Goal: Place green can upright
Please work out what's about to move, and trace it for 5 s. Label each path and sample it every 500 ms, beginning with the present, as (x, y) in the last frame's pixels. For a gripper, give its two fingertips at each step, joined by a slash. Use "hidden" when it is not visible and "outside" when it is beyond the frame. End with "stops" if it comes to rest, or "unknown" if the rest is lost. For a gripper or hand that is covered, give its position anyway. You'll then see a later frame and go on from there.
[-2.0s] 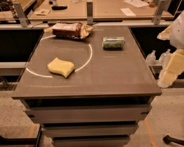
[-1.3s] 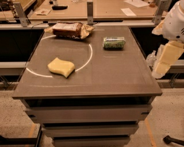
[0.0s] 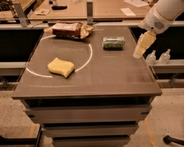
robot gripper: (136, 57)/(136, 50) (130, 52)/(130, 45) (125, 51)/(125, 44) (122, 53)/(123, 45) (121, 53)/(121, 45) (119, 52)/(119, 45) (114, 53)/(115, 44) (112, 53)/(112, 44) (109, 54)/(110, 44) (108, 54)/(108, 44) (108, 52)/(108, 43)

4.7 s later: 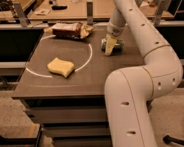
green can: (113, 44) (113, 42) (116, 38) (120, 32) (126, 31) (132, 34) (134, 41) (132, 48) (126, 50) (120, 48) (116, 49)
robot gripper: (107, 54)/(108, 44) (108, 51)/(109, 43) (110, 46)/(110, 39) (113, 41)/(113, 33) (118, 37)/(117, 30) (122, 38)/(122, 31) (125, 44)/(124, 35) (123, 51)/(123, 42) (118, 52)/(118, 43) (112, 49)/(113, 41) (108, 50)/(110, 43)

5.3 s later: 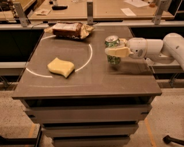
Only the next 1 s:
green can: (113, 50) (112, 52) (111, 54)
robot gripper: (106, 51)/(107, 44) (105, 53)/(106, 46) (104, 55)/(106, 48)

